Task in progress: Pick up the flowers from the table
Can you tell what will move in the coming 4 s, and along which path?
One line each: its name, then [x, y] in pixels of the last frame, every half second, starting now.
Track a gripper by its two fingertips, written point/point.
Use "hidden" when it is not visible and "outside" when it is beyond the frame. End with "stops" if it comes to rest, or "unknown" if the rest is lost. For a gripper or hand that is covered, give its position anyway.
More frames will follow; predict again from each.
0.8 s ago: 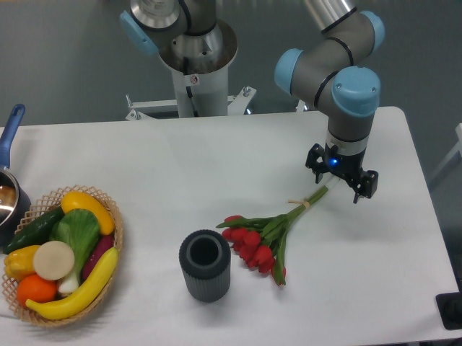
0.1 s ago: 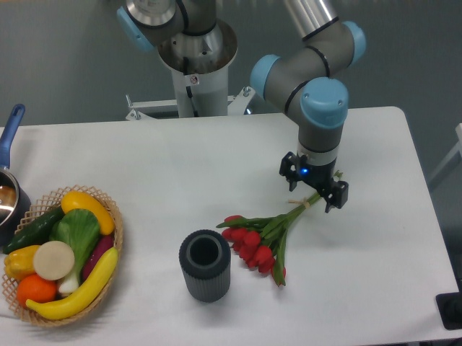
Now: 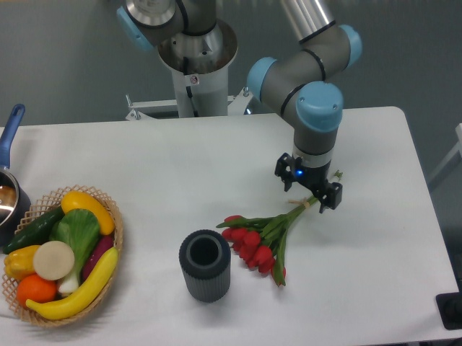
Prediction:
bunch of red tulips: [271, 230] [271, 230] [271, 230] [275, 232] [278, 234] [282, 236] [306, 240] [315, 239] [320, 237]
gripper: [321, 212]/[288, 191] [305, 210]/[275, 190] [308, 217]/[277, 199] [295, 222]/[274, 210] [287, 217]/[286, 216] [295, 213]/[293, 213] [320, 216]/[319, 216] [336, 217]/[334, 216] [343, 212]/[342, 211]

